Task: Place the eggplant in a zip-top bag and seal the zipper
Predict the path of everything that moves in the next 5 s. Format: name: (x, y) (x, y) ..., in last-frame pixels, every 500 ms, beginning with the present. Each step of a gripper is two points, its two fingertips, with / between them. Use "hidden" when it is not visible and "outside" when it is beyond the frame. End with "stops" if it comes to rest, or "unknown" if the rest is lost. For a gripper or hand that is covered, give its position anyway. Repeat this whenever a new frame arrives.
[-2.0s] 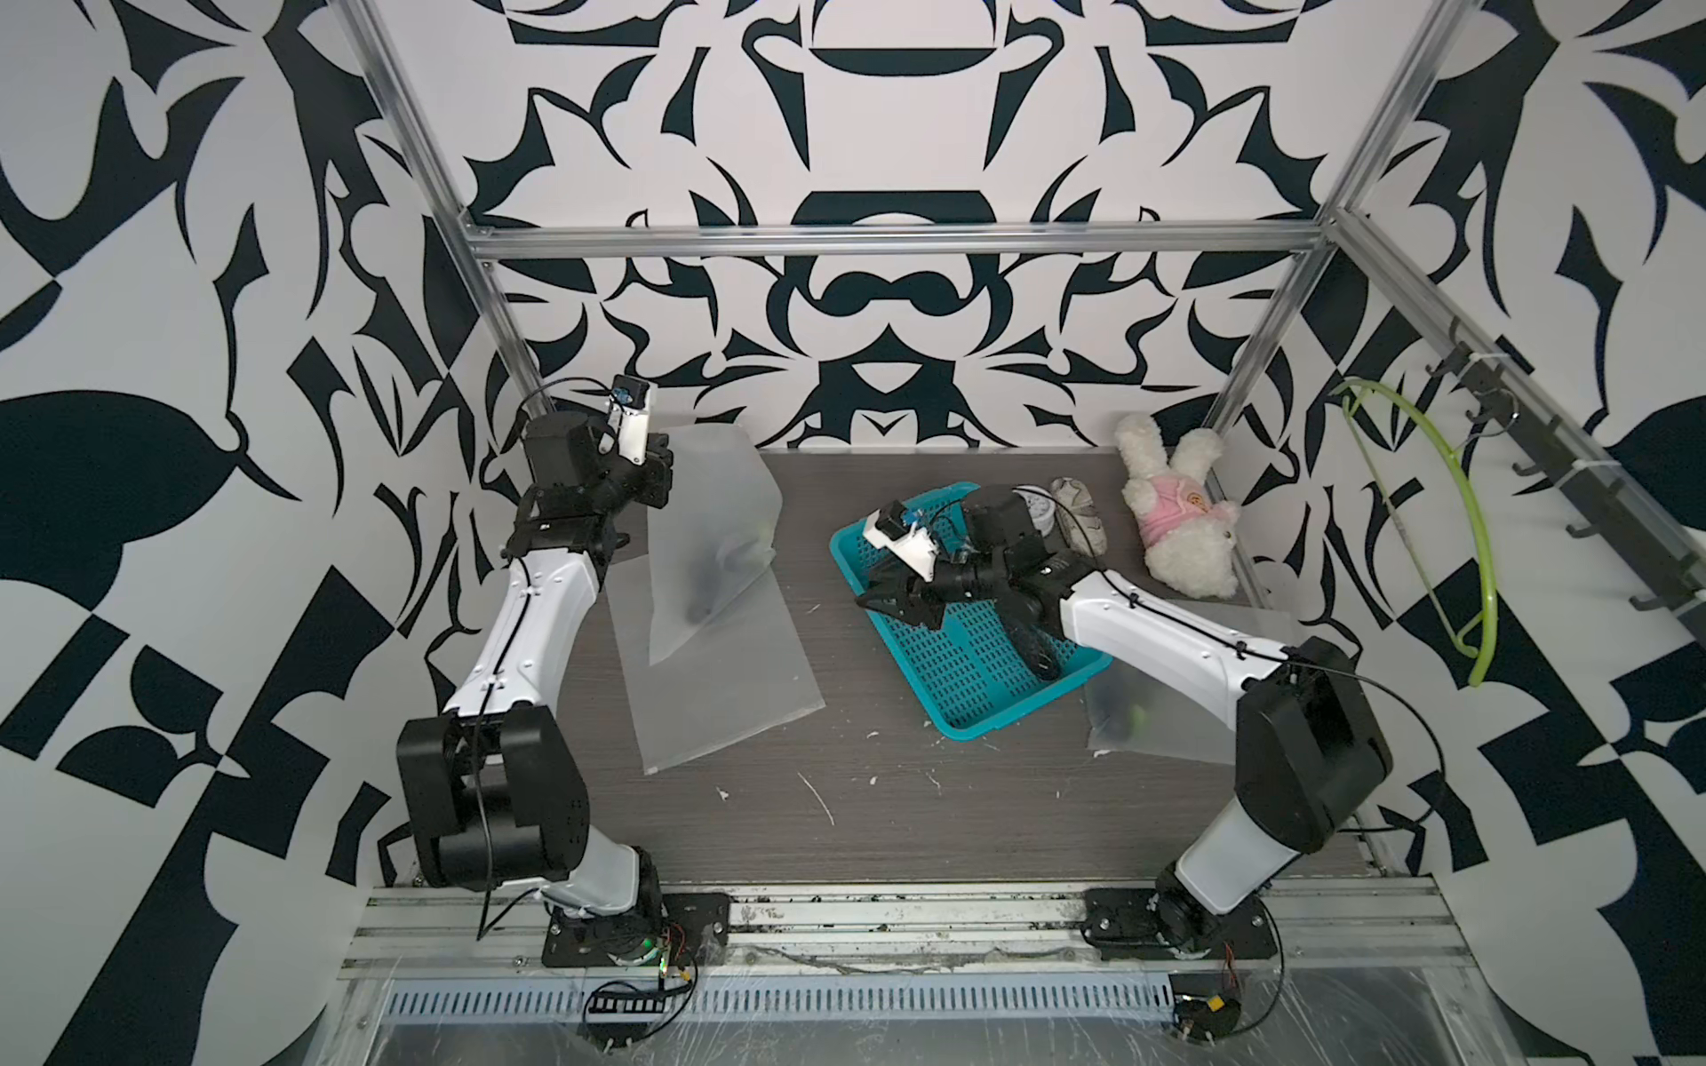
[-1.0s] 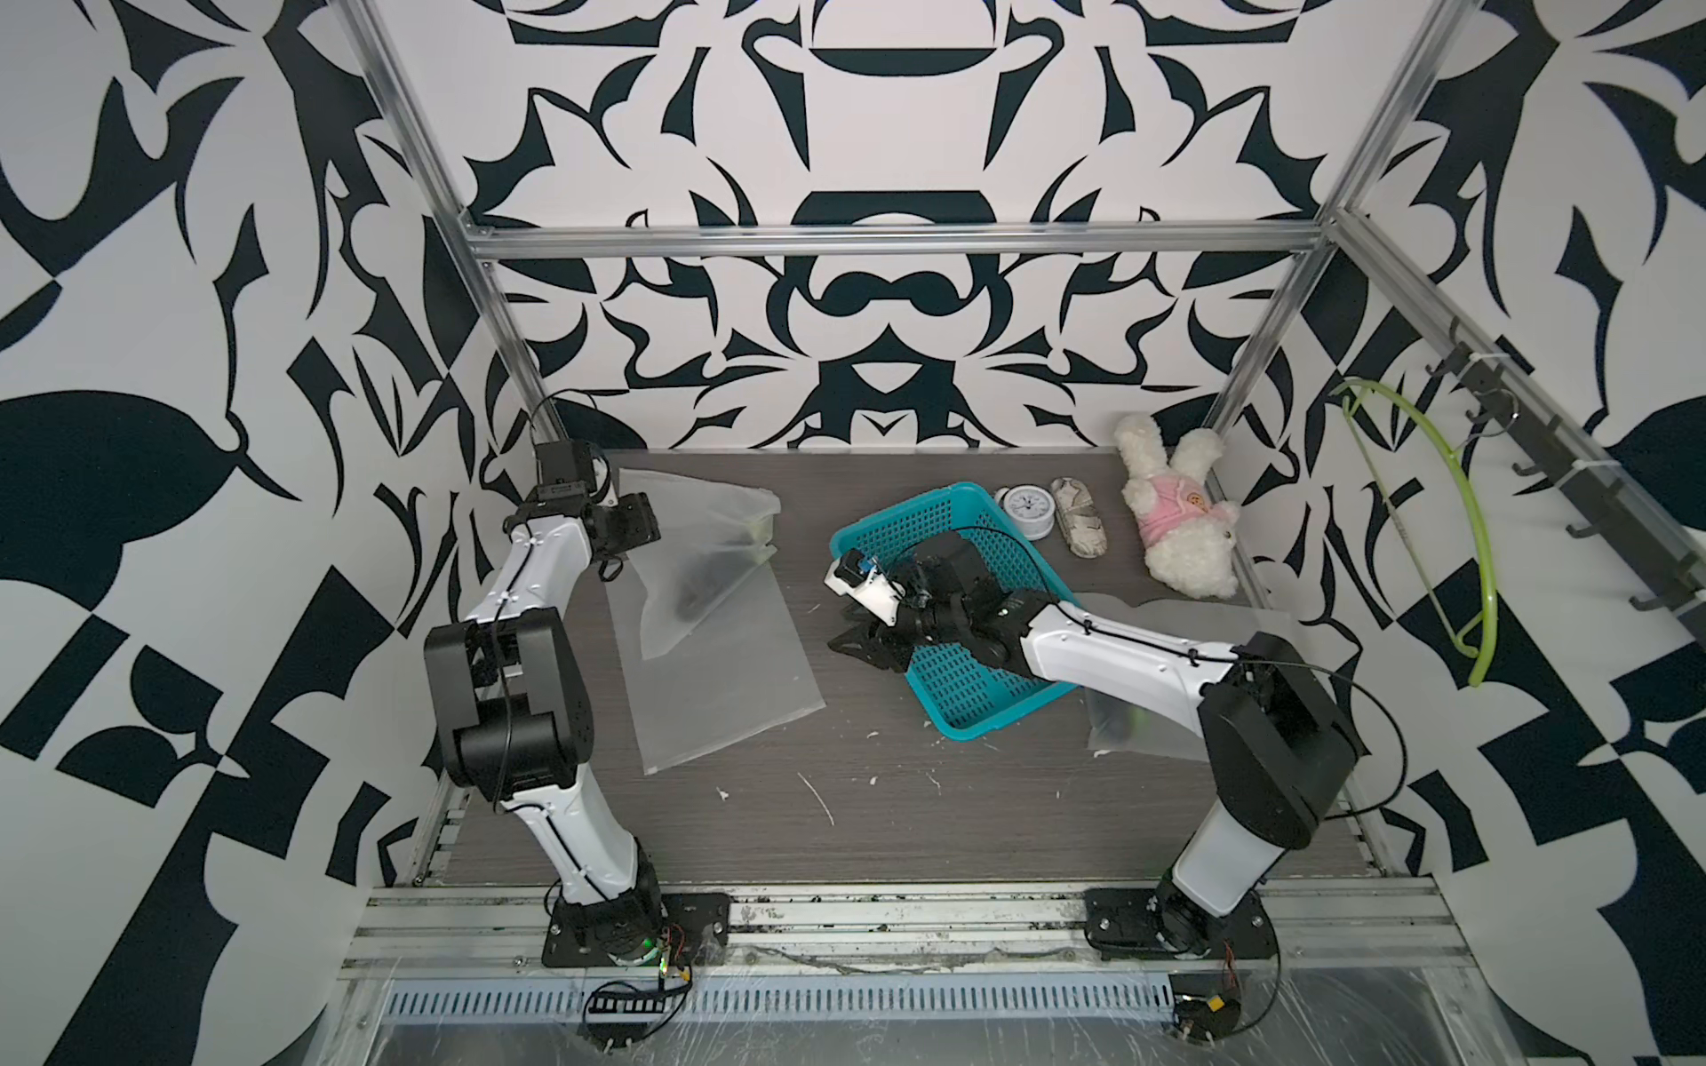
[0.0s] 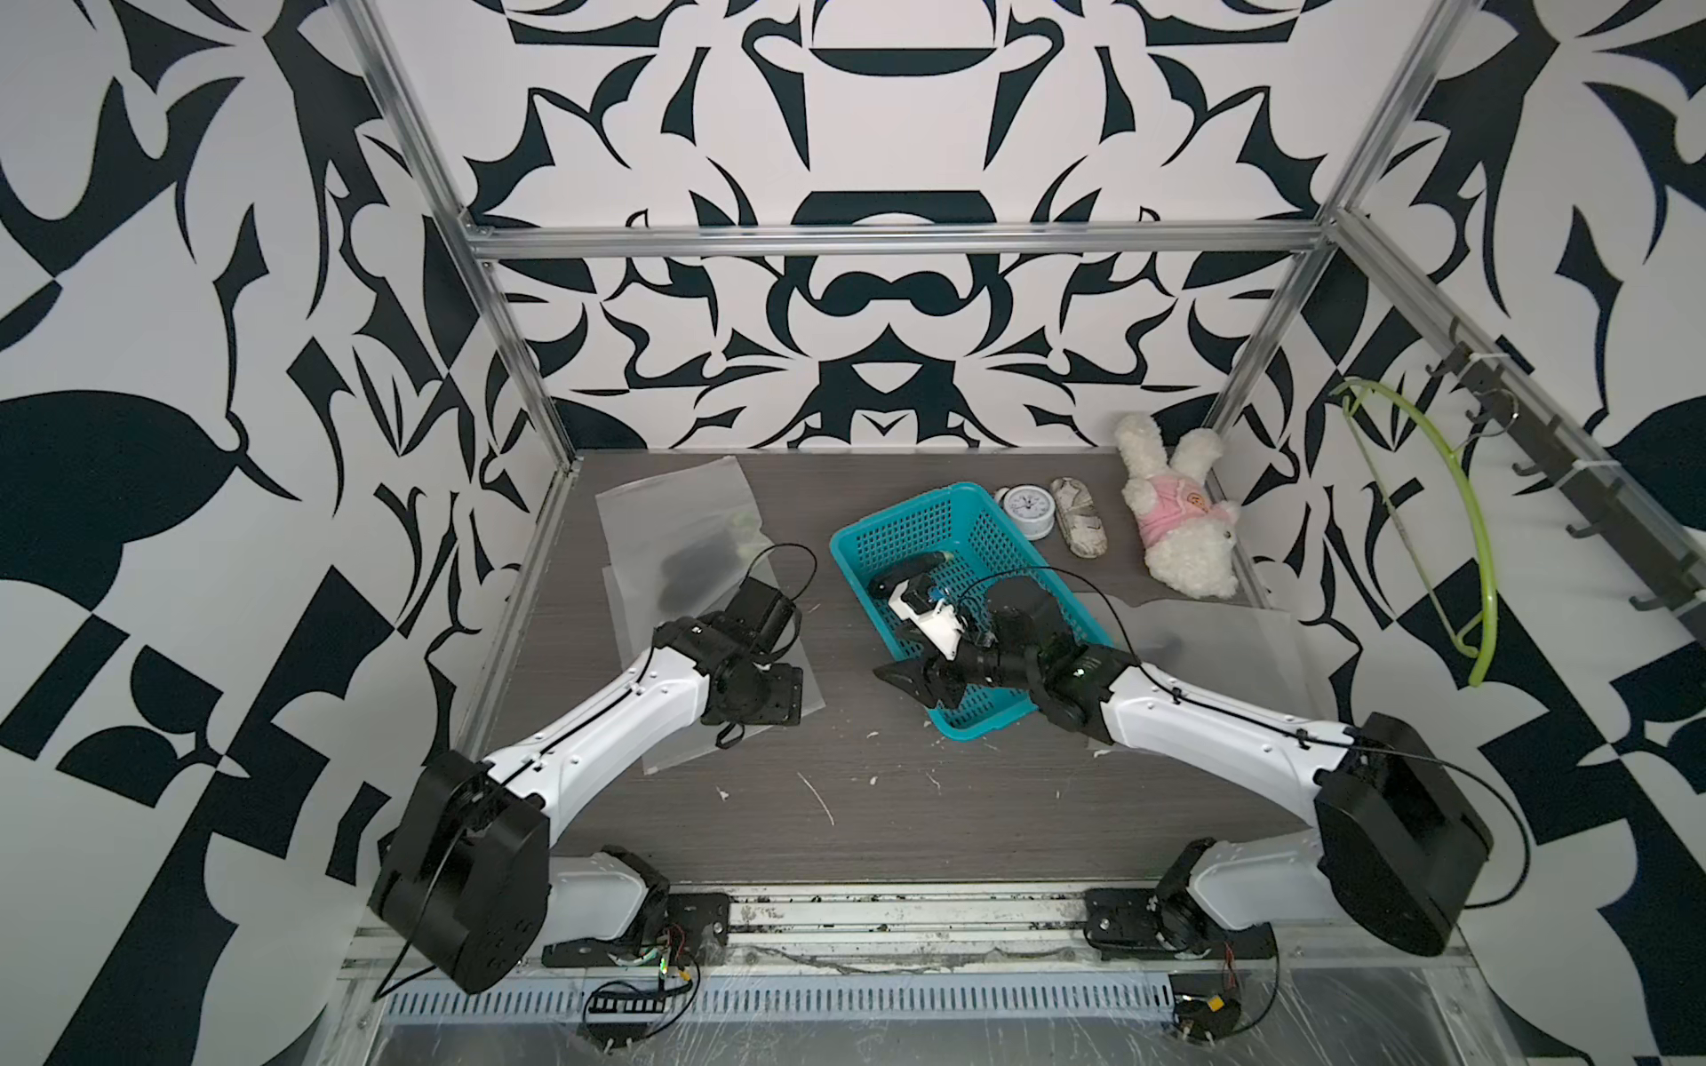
translucent zip-top bag: (709, 650) (709, 650) (707, 650) (716, 650) (725, 645) (737, 620) (748, 592) (737, 526) (748, 572) (768, 613) (779, 611)
left gripper: (797, 682)/(797, 714) (794, 693)/(794, 722) (787, 699)/(787, 707) (792, 673)/(792, 681) (798, 644)/(798, 652) (803, 599)/(803, 605) (806, 553)/(806, 558) (785, 490)/(785, 495) (803, 539)/(803, 544) (826, 573)/(826, 578) (830, 564)/(830, 570)
right gripper: (888, 656)/(872, 674) (893, 658)/(880, 677) (895, 653)/(882, 672) (893, 657)/(879, 676) (886, 657)/(872, 676) (866, 637)/(849, 656) (849, 616)/(827, 635) (862, 586)/(843, 606) (858, 572)/(839, 592) (855, 578)/(836, 595) (851, 590)/(832, 606)

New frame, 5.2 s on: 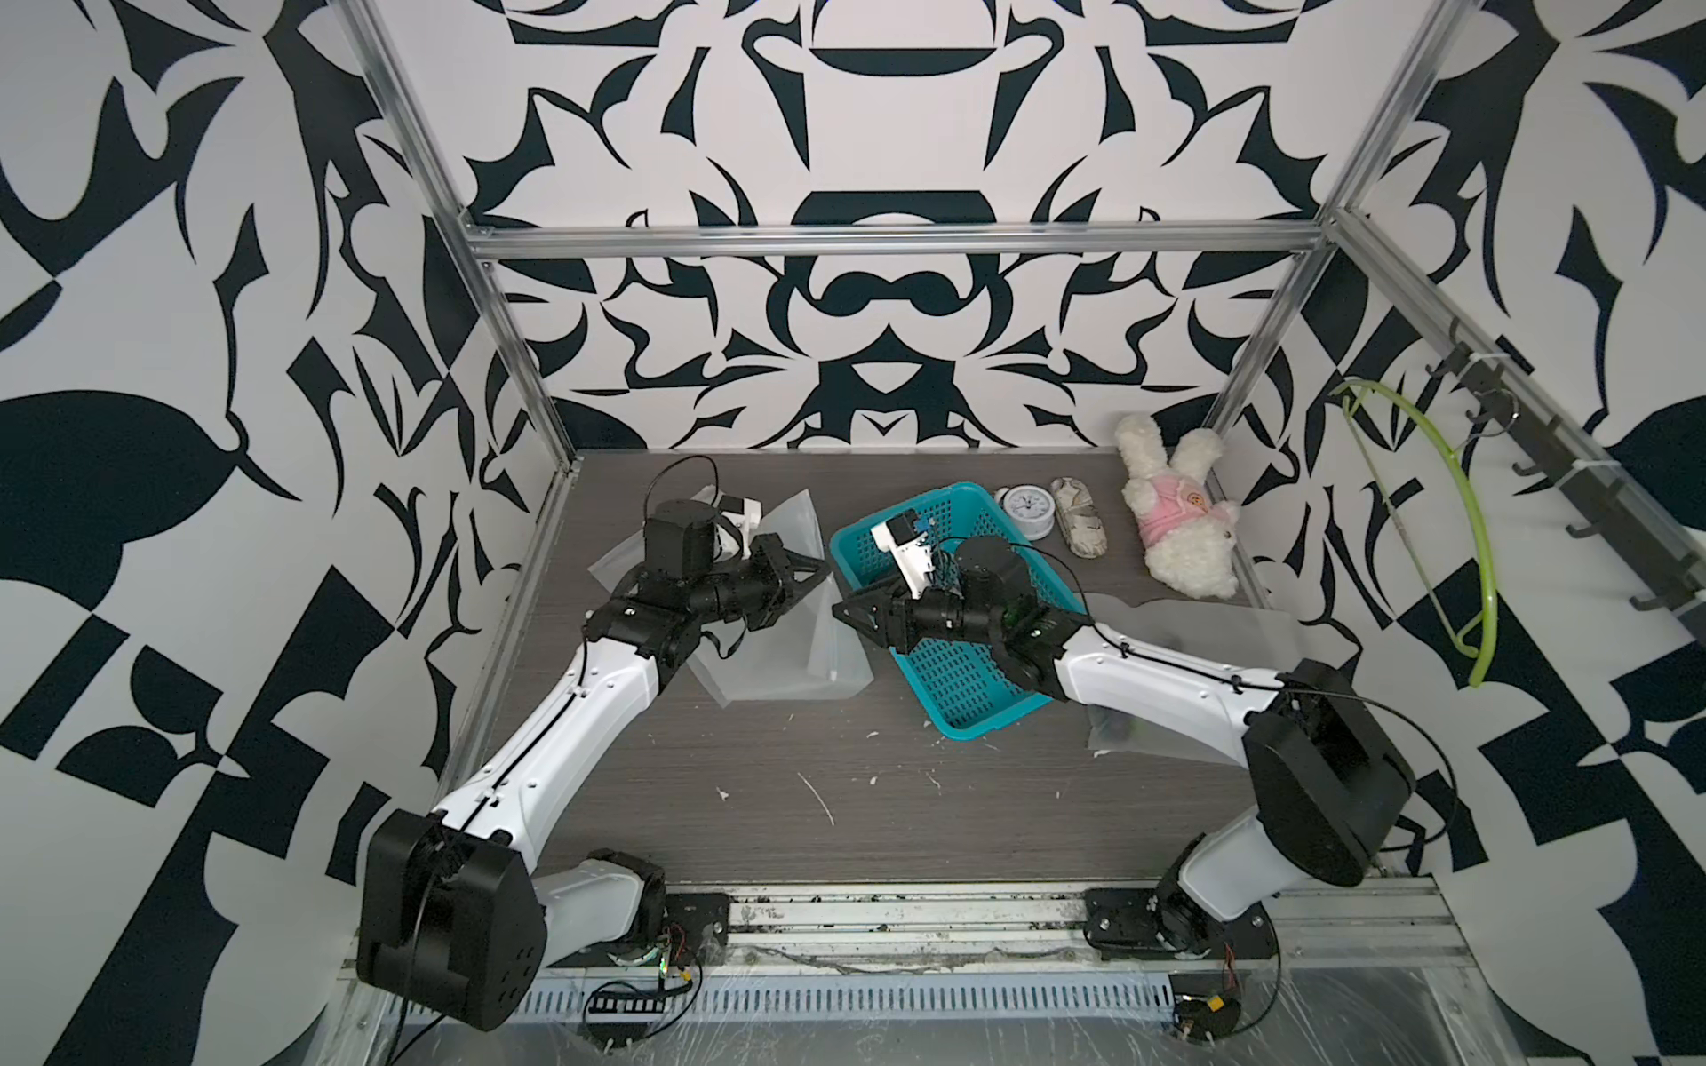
translucent zip-top bag: (781, 610) (781, 610) (781, 610) (782, 610) (788, 610) (788, 624) (785, 642) (788, 643) (817, 625) stops
right gripper: (848, 594)/(829, 610) (845, 593)/(827, 609) (836, 587)/(822, 603) (833, 589)/(826, 604) (839, 587)/(835, 601) (844, 591)/(842, 602) (845, 598)/(845, 605) (854, 598)/(854, 603) (850, 603)/(850, 609) (852, 602)/(852, 608) (869, 592)/(869, 600)

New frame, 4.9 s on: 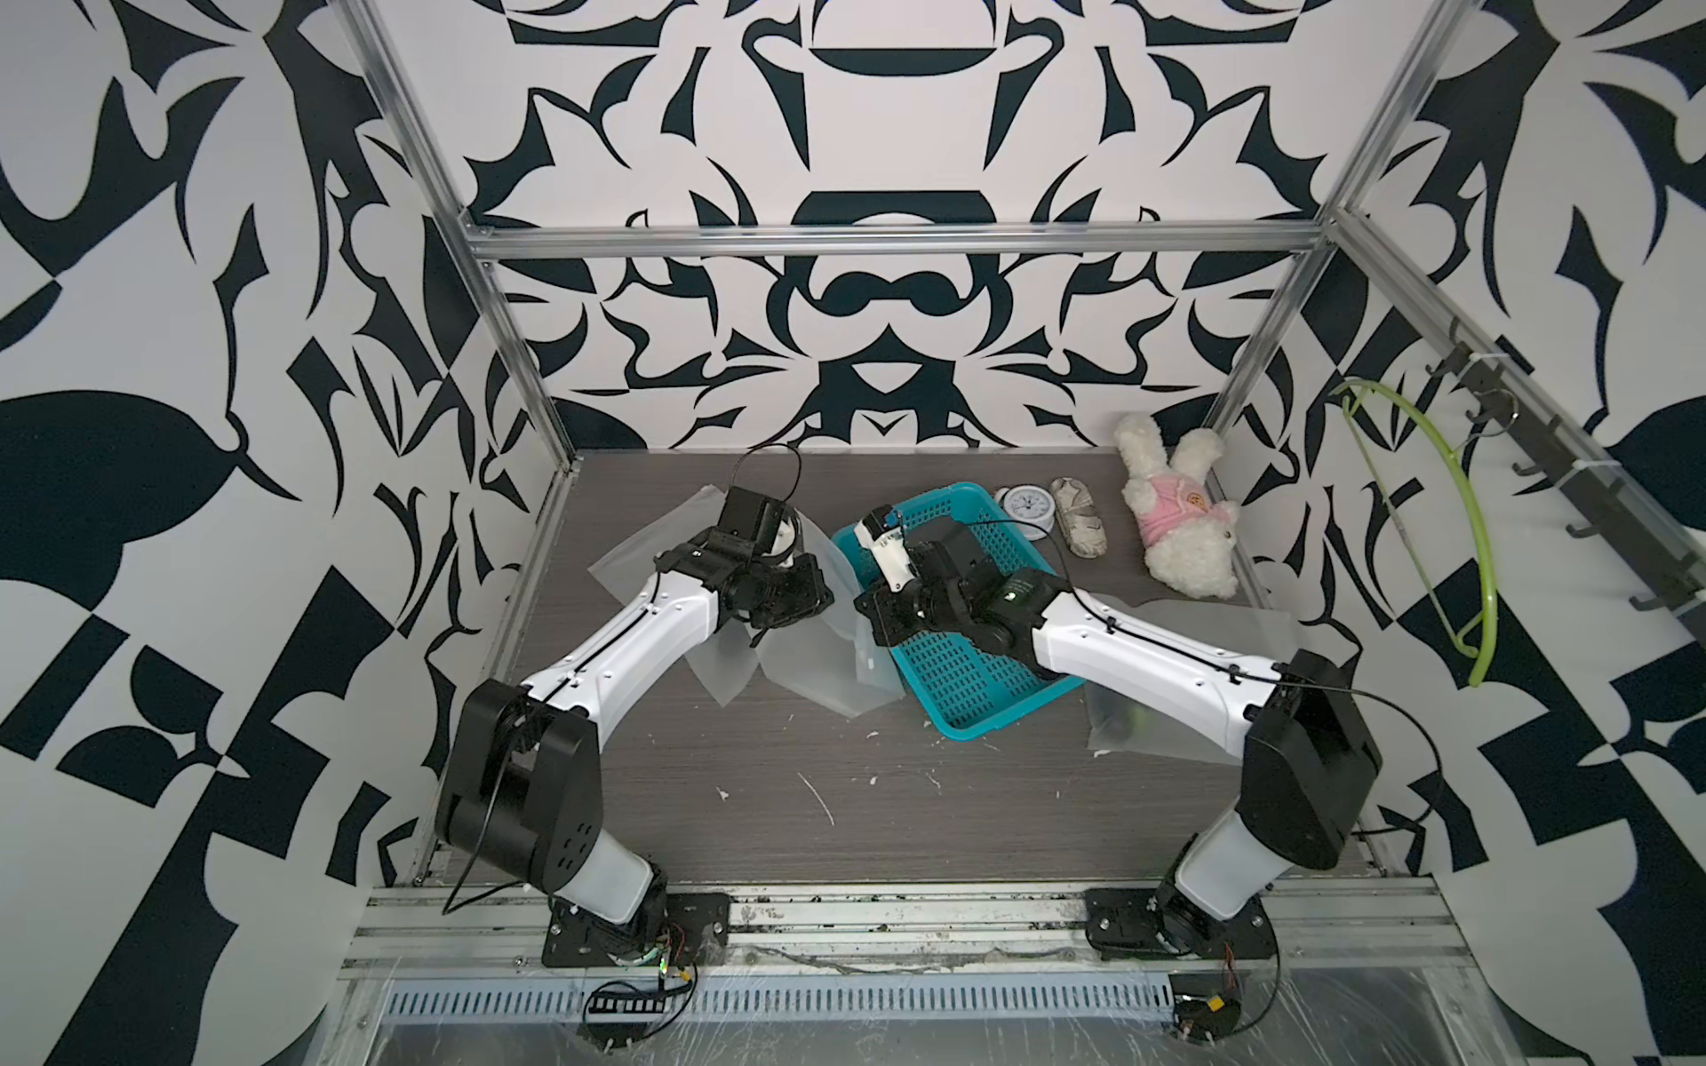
translucent zip-top bag: (826, 621) (803, 626) (775, 640) (774, 648) (777, 648) (778, 648) (778, 648) (779, 648) (792, 641) (803, 636) (811, 634)
dark purple eggplant: hidden hidden (909, 570) (908, 570) (905, 568) (904, 568) (907, 572) (914, 569) (946, 523) (928, 542) (899, 581)
left gripper: (832, 594)/(832, 600) (806, 596)/(806, 601) (806, 599)/(806, 605) (818, 613)/(818, 618) (827, 613)/(827, 618) (832, 613)/(832, 618) (832, 614)/(832, 620) (834, 614)/(834, 619) (853, 594)/(853, 599) (864, 582)/(864, 587) (872, 576)/(872, 581)
right gripper: (856, 600)/(856, 605) (884, 580)/(883, 594) (889, 571)/(884, 595) (919, 552)/(919, 584) (908, 552)/(914, 584) (901, 553)/(912, 584) (901, 559)/(913, 585) (906, 560)/(920, 581) (938, 520)/(952, 541) (921, 539)/(930, 561) (893, 578)/(896, 600)

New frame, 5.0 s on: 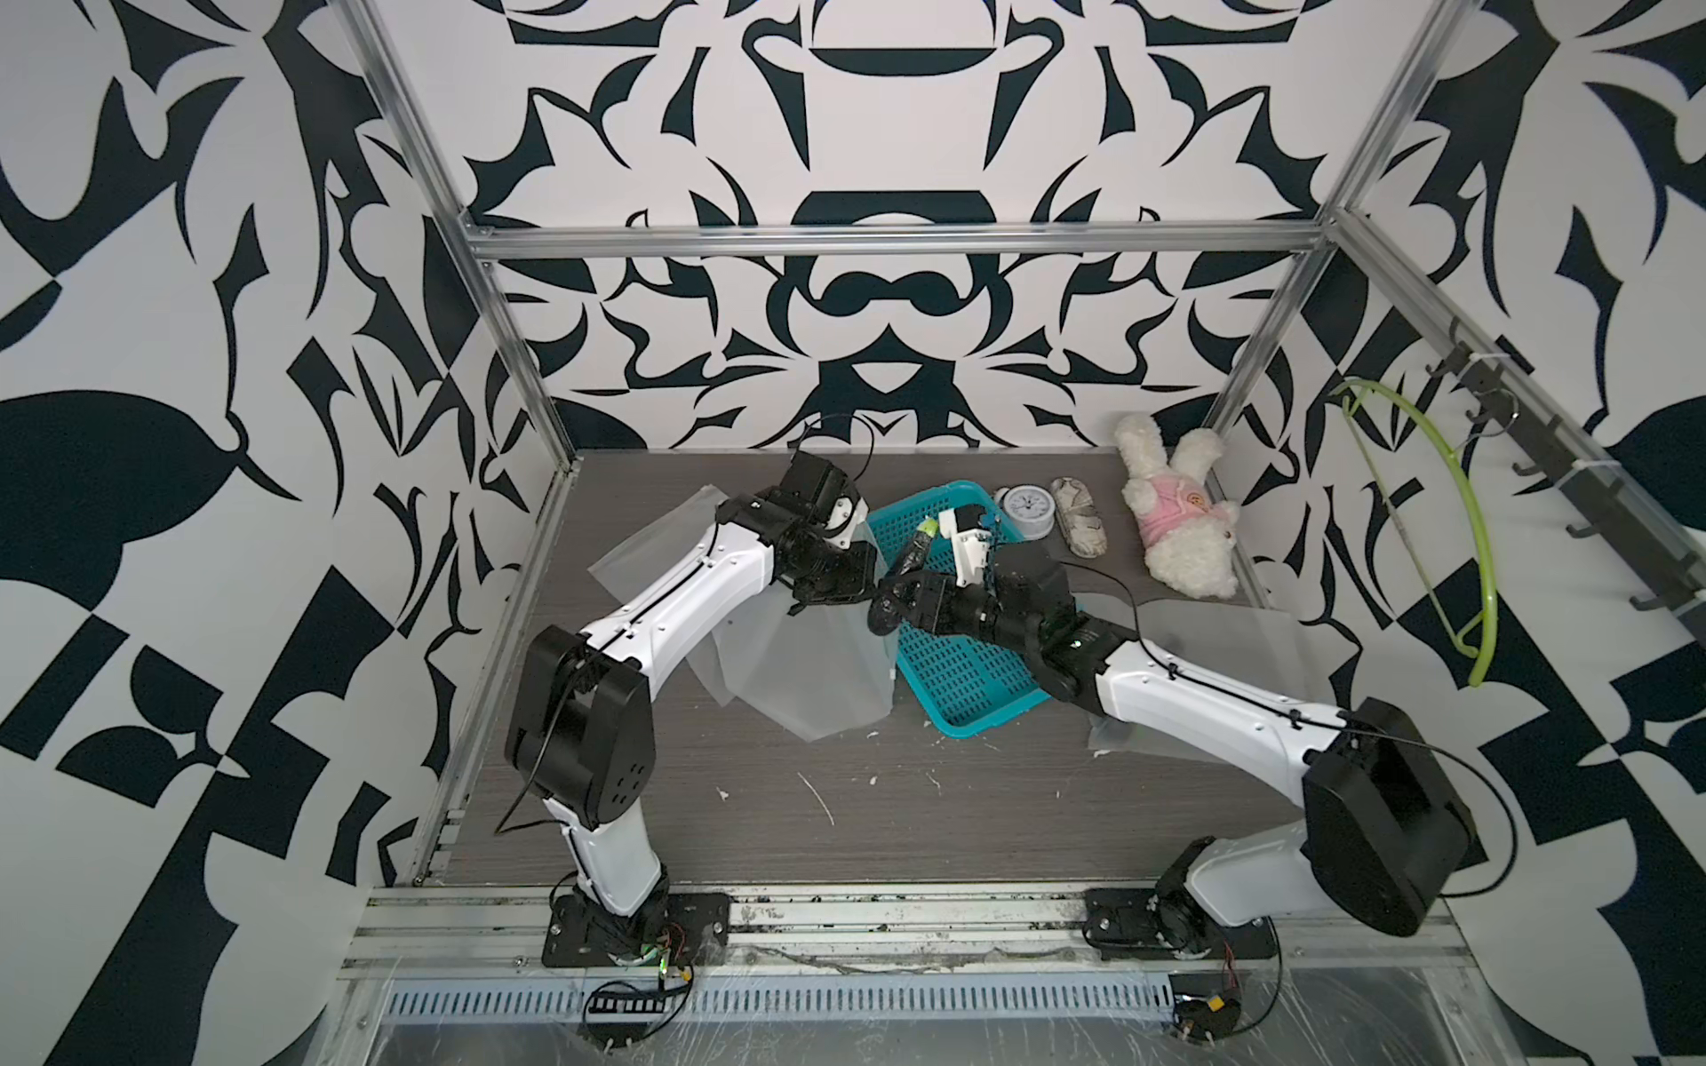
translucent zip-top bag: (810, 634) (816, 632) (805, 602) (808, 593) (807, 615) stops
dark purple eggplant: (898, 581) (909, 578) (877, 576) (866, 580) (854, 602) (837, 601) stops
left gripper: (872, 576)/(872, 581) (872, 578)/(872, 584) (850, 557)/(850, 562) (850, 561)/(850, 566) (840, 580)/(840, 586) (814, 571)/(814, 577) (819, 582)/(819, 587) stops
right gripper: (893, 578)/(896, 600) (896, 581)/(901, 602) (861, 581)/(856, 602) (856, 583)/(851, 603) (863, 580)/(862, 609) (929, 565)/(921, 586) (984, 594)/(975, 623) (1006, 616)/(990, 640) (1018, 638)/(991, 653) stops

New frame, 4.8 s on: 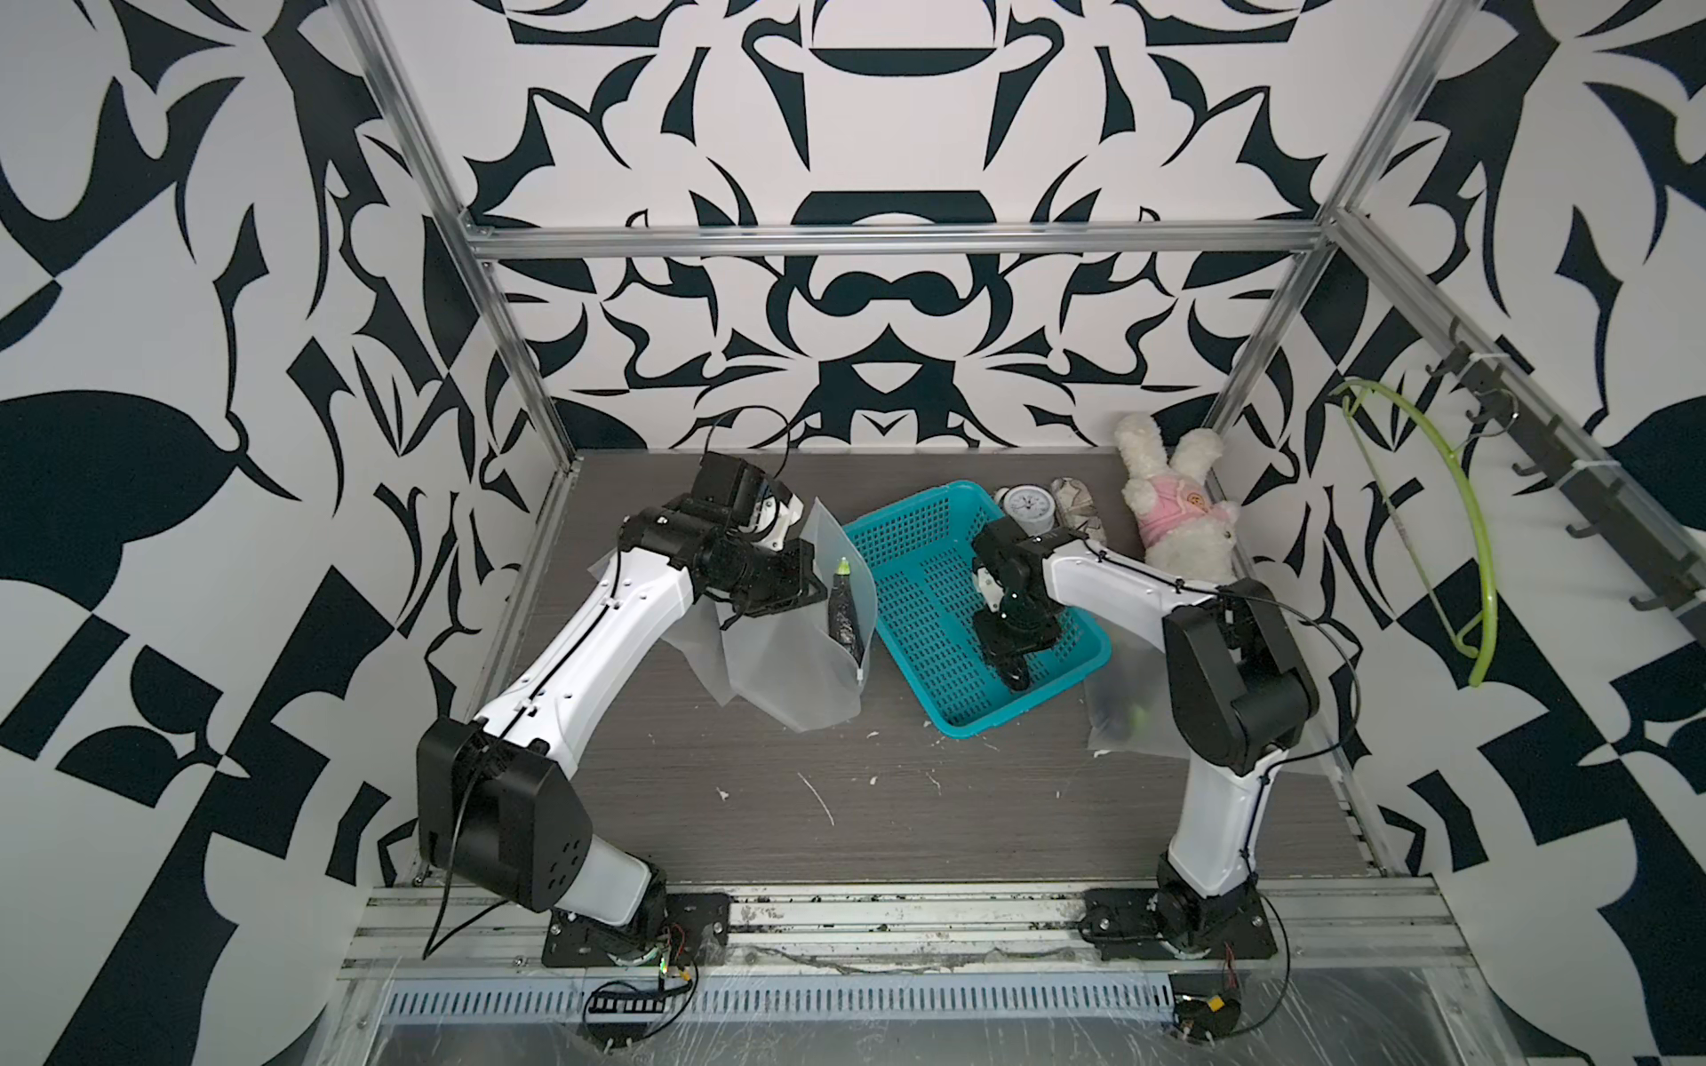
translucent zip-top bag: (800, 618) (800, 618) (808, 624) (815, 619) (817, 601) (818, 587) (820, 592) (823, 599) (827, 600) (832, 595) (843, 582)
dark purple eggplant: (1005, 648) (1002, 634) (968, 538) (870, 526) (859, 556) (857, 582) (852, 586) (848, 588) hidden hidden hidden
left gripper: (821, 584)/(821, 589) (821, 584)/(821, 589) (832, 584)/(832, 589) (844, 574)/(844, 579) (839, 564)/(839, 569) (836, 556)/(836, 561) (832, 562)/(832, 568) (831, 569)/(831, 575) (839, 567)/(839, 573) (848, 554)/(848, 565) (859, 583)/(850, 602)
right gripper: (1013, 642)/(989, 650) (1010, 629)/(986, 637) (965, 544)/(954, 562) (870, 546)/(859, 565) (859, 568)/(848, 585) (853, 578)/(843, 598) (868, 554)/(857, 578) (876, 553)/(867, 573) (879, 561)/(872, 577) (885, 558)/(883, 569) (892, 539)/(892, 545)

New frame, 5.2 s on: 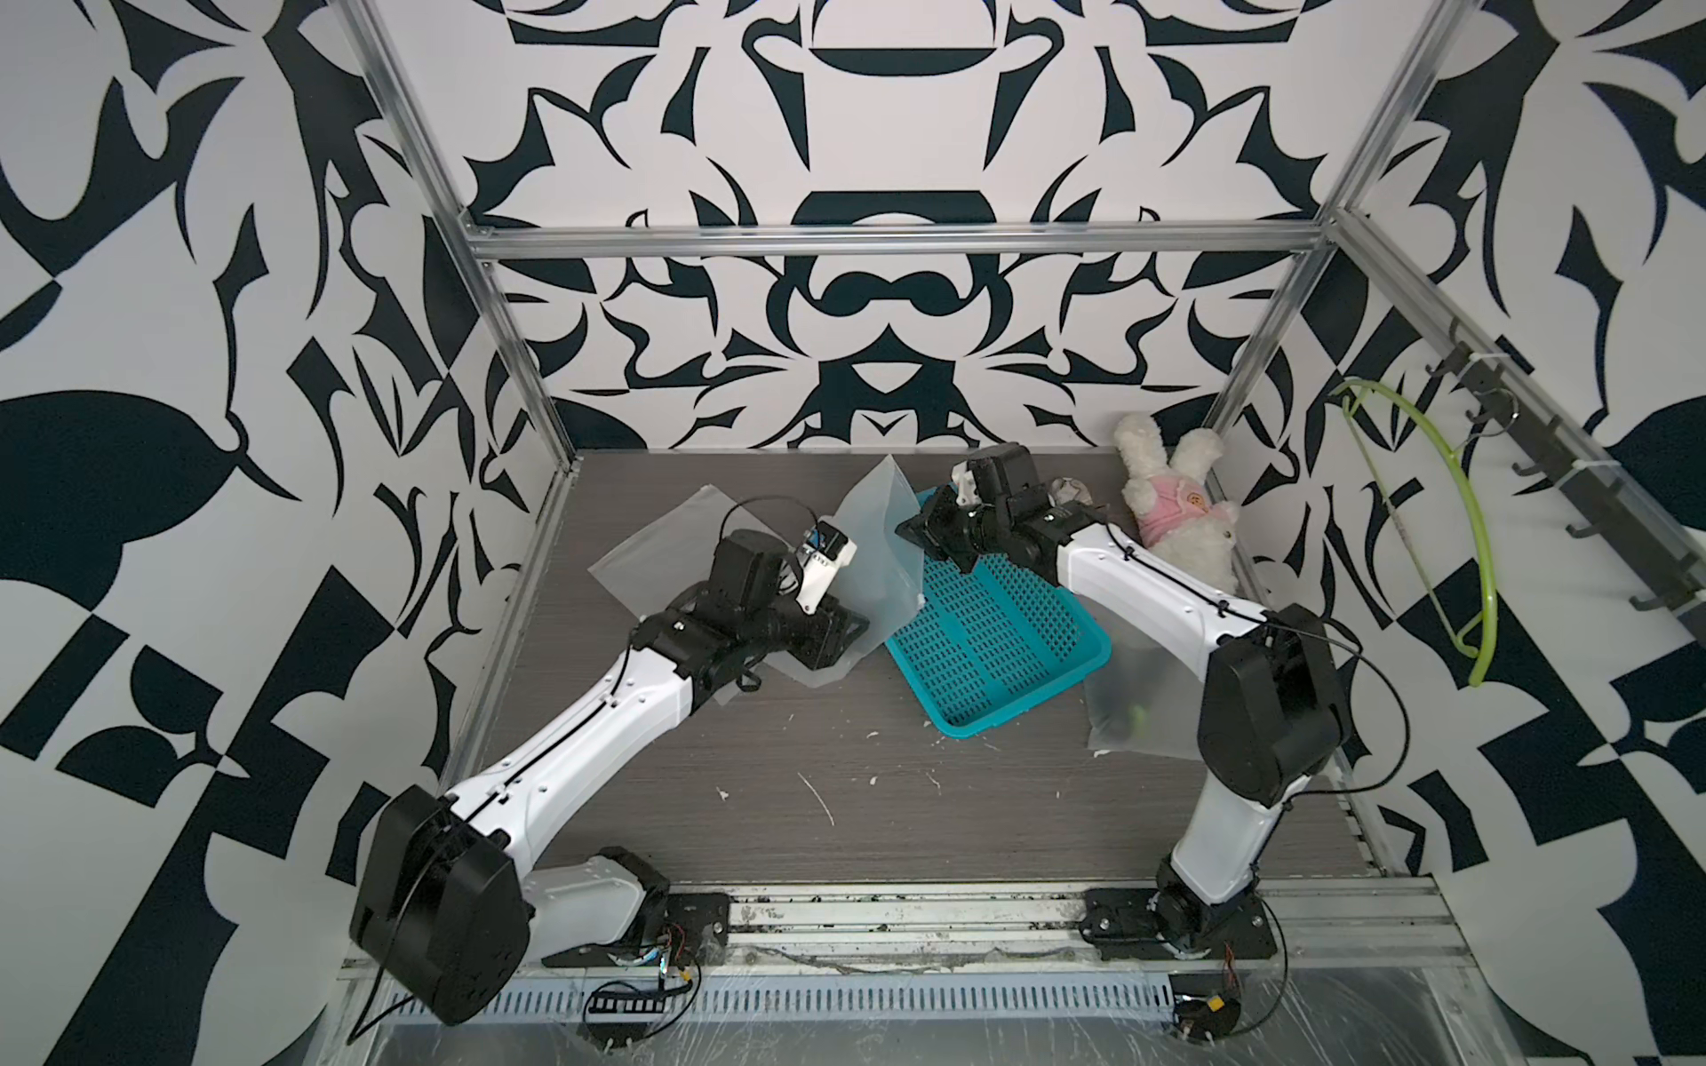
left gripper: (866, 618)/(850, 640) (879, 631)/(864, 651) (893, 645)/(878, 662) (906, 658)/(893, 674) (906, 658)/(894, 672) (906, 658)/(895, 670) (897, 655)/(887, 665) (880, 649)/(872, 657) (875, 654)/(867, 662) (865, 656)/(855, 666) (858, 656)/(845, 669)

